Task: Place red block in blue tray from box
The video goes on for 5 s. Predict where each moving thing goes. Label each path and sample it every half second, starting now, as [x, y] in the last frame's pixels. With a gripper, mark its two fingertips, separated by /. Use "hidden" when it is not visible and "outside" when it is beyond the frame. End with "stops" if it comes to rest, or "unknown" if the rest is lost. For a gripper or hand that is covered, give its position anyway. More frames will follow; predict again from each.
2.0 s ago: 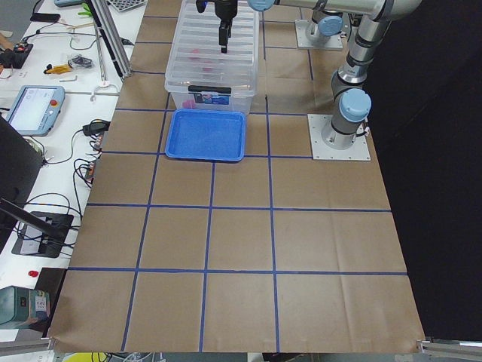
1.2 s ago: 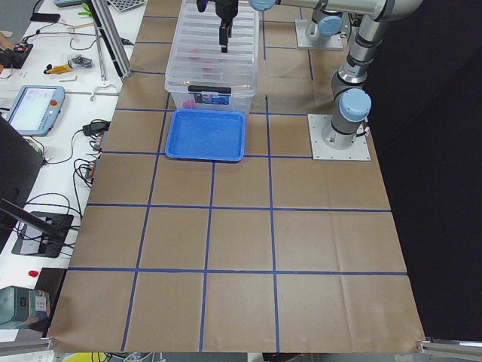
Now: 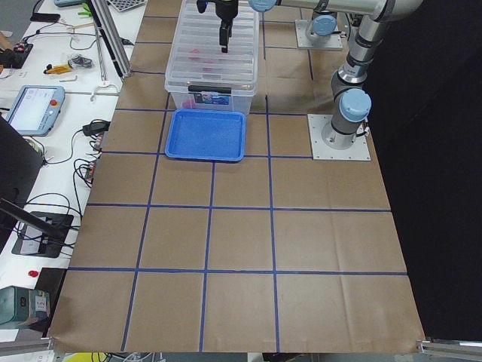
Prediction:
clear plastic box lid: [214, 41] [214, 41] [214, 40] [214, 39] [215, 38] [215, 35] [215, 32] [216, 29] [216, 26] [217, 23] [217, 21]
robot's left gripper: [225, 53]/[228, 39] [225, 53]/[229, 39] [226, 53]/[230, 39] [226, 54]/[230, 39] [226, 54]/[230, 39] [227, 54]/[230, 39] [227, 54]/[230, 40] [225, 54]/[231, 40] [222, 55]/[234, 42] [220, 56]/[236, 45] [213, 61]/[234, 55]
robot's right gripper: outside [224, 3]/outside [225, 4]/outside [226, 5]/outside [225, 4]/outside [224, 1]/outside outside outside outside outside outside

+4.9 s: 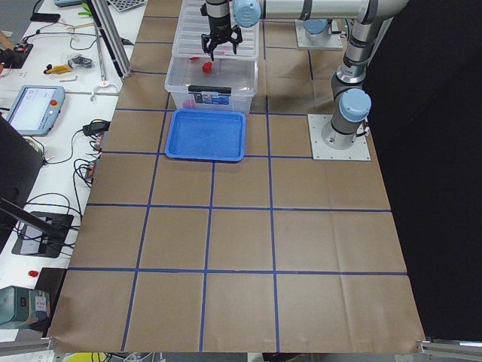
robot's left gripper: [214, 60]/[235, 54] [208, 64]/[230, 62] [210, 66]/[230, 63] [210, 74]/[229, 72] [210, 86]/[229, 84] [208, 89]/[226, 89] [209, 92]/[226, 91] [209, 94]/[225, 93] [213, 95]/[220, 95] [210, 91]/[217, 91] [210, 80]/[217, 80]

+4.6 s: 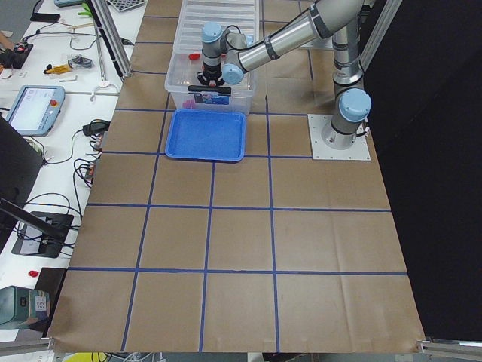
red block: [212, 84] [211, 85] [210, 87] [209, 88] [207, 108] [207, 125] [207, 133] [208, 134] stops
robot's left gripper: [210, 89]/[217, 89] [211, 77]/[218, 77] [212, 69]/[220, 69] [205, 89]/[213, 88] [201, 112]/[209, 112] [202, 128]/[209, 129] [207, 133]/[215, 133] [200, 129]/[219, 129] [204, 109]/[225, 107] [214, 84]/[237, 82] [221, 70]/[242, 65]

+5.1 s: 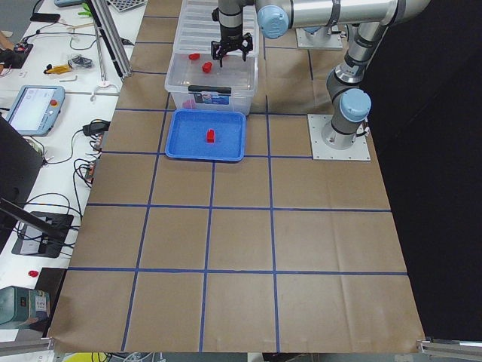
clear plastic box lid: [218, 18] [217, 21] [217, 24] [216, 27] [216, 30] [215, 32] [215, 32] [215, 33] stops
robot's left gripper: [222, 67]/[243, 61] [228, 56]/[240, 43] [231, 51]/[235, 35] [229, 52]/[232, 37] stops
robot's right gripper: outside outside outside outside outside outside outside outside [225, 2]/outside [226, 6]/[229, 1] [226, 10]/[228, 4]

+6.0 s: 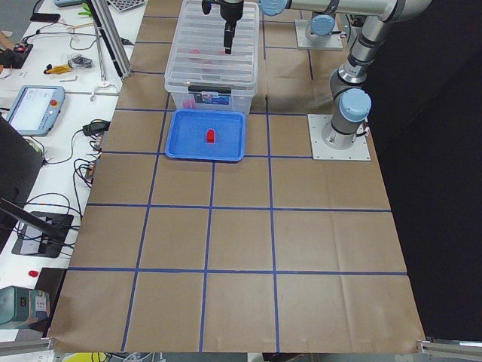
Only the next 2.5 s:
robot's right gripper: [223, 8]/[226, 3] outside outside outside outside outside

